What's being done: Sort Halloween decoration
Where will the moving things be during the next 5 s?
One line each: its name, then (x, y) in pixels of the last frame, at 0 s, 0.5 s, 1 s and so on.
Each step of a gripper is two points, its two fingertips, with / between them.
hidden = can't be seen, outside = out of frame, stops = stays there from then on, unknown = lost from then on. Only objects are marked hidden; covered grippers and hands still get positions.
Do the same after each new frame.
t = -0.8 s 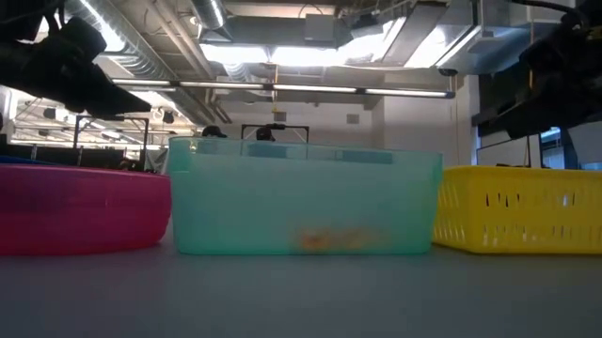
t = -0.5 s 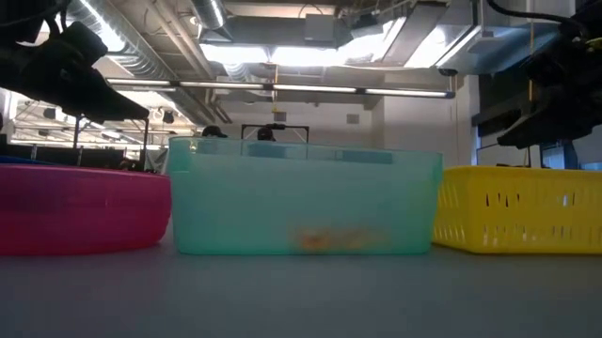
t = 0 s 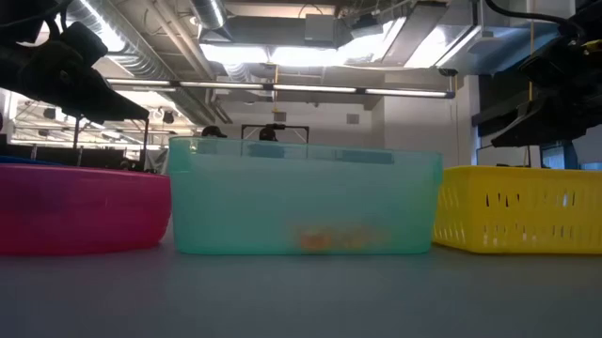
robot's left gripper: (147, 115)/(147, 115) (147, 115)/(147, 115) (147, 114)/(147, 114) (147, 114)/(147, 114) (147, 114)/(147, 114) (146, 118)/(146, 118) (154, 96)/(154, 96) (151, 75)/(151, 75) stops
robot's right gripper: (496, 144)/(495, 144) (494, 142)/(494, 142) (479, 118)/(478, 118) (472, 103)/(472, 103) stops

